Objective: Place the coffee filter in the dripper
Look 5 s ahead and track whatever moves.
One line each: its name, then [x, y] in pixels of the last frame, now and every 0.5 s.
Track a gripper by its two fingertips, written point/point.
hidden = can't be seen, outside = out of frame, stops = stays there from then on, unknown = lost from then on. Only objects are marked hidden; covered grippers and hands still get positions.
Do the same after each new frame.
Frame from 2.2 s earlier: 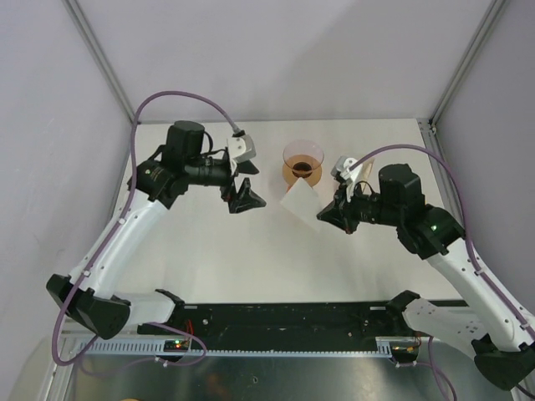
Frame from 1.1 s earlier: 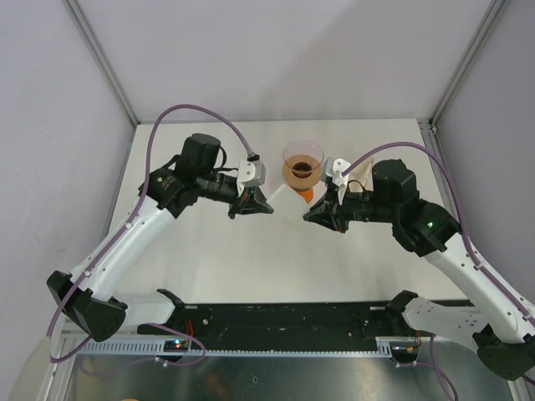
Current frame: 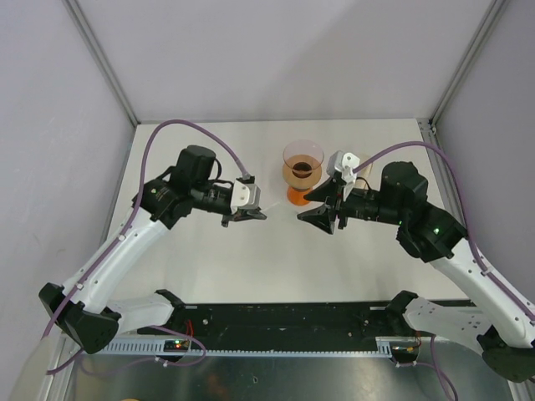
white paper coffee filter: [280, 211] [280, 214] [281, 216] [281, 219] [281, 221] [282, 222] [282, 223] [280, 226] [278, 222] [275, 212] [283, 188]
left gripper: [267, 218]/[266, 216] [267, 220]/[266, 217] [267, 221]/[267, 218] [267, 221]/[267, 219] [267, 222]/[267, 219] [267, 224]/[267, 221] [267, 224]/[267, 221] [266, 225]/[265, 222] [265, 225]/[264, 223] [263, 230]/[263, 211] [272, 229]/[265, 191]
right gripper: [297, 217]/[303, 197] [300, 214]/[308, 195] [301, 217]/[307, 199] [298, 224]/[302, 205] [295, 227]/[299, 209] [295, 222]/[299, 206] [298, 221]/[302, 208] [292, 236]/[293, 222] [289, 231]/[289, 225] [286, 221]/[285, 219] [293, 197]/[293, 195]

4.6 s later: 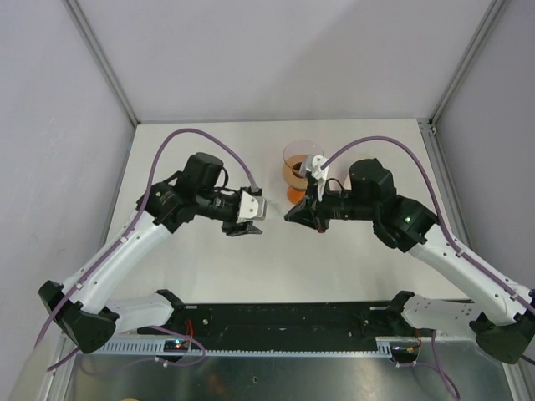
white paper coffee filter: [274, 208] [286, 180] [298, 152] [303, 142] [299, 151] [294, 159] [294, 196] [294, 213] [293, 223] stops
left gripper: [262, 232]/[262, 206] [275, 228]/[267, 185] [288, 223]/[271, 164] [294, 213]/[275, 156] [289, 191]/[278, 160] [284, 169]/[281, 164] [276, 201]/[275, 198] [276, 222]/[274, 219] [277, 236]/[274, 231] stops
right gripper: [284, 219]/[284, 216] [296, 188]/[297, 186] [308, 158]/[310, 155] [310, 144]/[313, 141] [304, 150]/[307, 146] [298, 156]/[300, 152] [308, 211]/[320, 182] [306, 225]/[313, 209] [304, 230]/[305, 227] stops

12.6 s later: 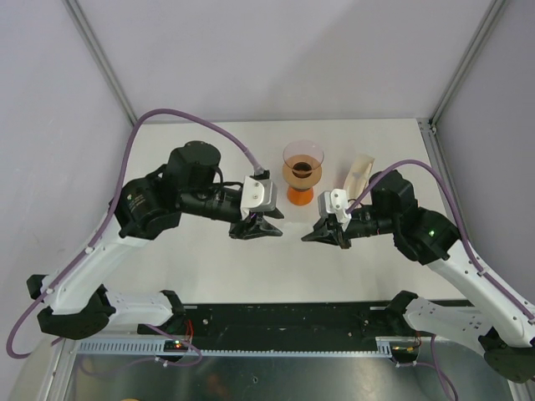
white paper coffee filter: [294, 230] [293, 230] [292, 230] [290, 230] [289, 230] [288, 230] [286, 230] [285, 230] stops
left gripper: [283, 234]/[284, 216] [281, 234]/[283, 217] [280, 233]/[282, 217] [279, 233]/[281, 217] [278, 233]/[280, 218] [276, 232]/[279, 218] [275, 232]/[277, 218] [274, 232]/[276, 219] stops
right gripper: [301, 240]/[302, 238] [300, 240]/[301, 237] [299, 240]/[300, 236] [298, 240]/[299, 234] [297, 239]/[298, 233] [296, 239]/[297, 232] [295, 239]/[296, 231] [294, 239]/[295, 229] [292, 239]/[294, 228] stops

